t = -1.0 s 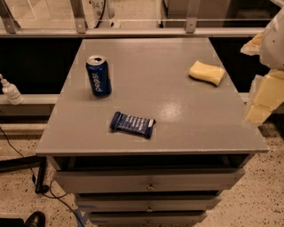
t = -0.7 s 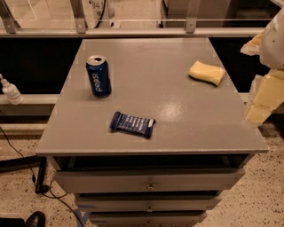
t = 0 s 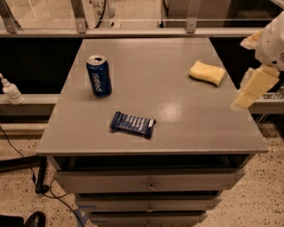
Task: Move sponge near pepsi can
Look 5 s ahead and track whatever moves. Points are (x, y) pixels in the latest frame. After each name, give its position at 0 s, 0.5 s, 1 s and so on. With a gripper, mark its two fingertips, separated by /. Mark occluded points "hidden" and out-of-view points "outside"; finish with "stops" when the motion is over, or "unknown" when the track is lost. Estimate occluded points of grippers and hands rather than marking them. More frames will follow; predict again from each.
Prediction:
yellow sponge: (207, 73) (207, 73) (207, 73) (207, 73) (207, 72) (207, 69) (207, 67) (193, 60) (177, 57) (160, 61) (146, 66)
robot gripper: (235, 108)/(242, 44) (230, 94)/(244, 42) (222, 85)/(243, 46) (212, 83)/(236, 52) (208, 80)/(227, 57) (207, 77)/(219, 61) (206, 74)/(210, 66) (194, 68)/(198, 59) (178, 65)/(182, 56) (162, 69)/(166, 59) (149, 74)/(153, 63)

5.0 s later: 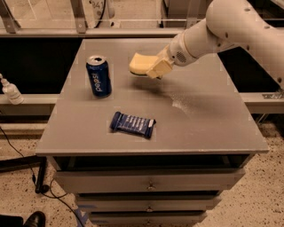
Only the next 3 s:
yellow sponge: (146, 66) (140, 67) (133, 68) (129, 71) (131, 81) stops
robot gripper: (149, 74)/(153, 63) (142, 75)/(147, 64) (135, 77)/(140, 65) (130, 80)/(138, 62) (127, 89)/(146, 49) (146, 89)/(163, 50) (164, 89)/(180, 51)

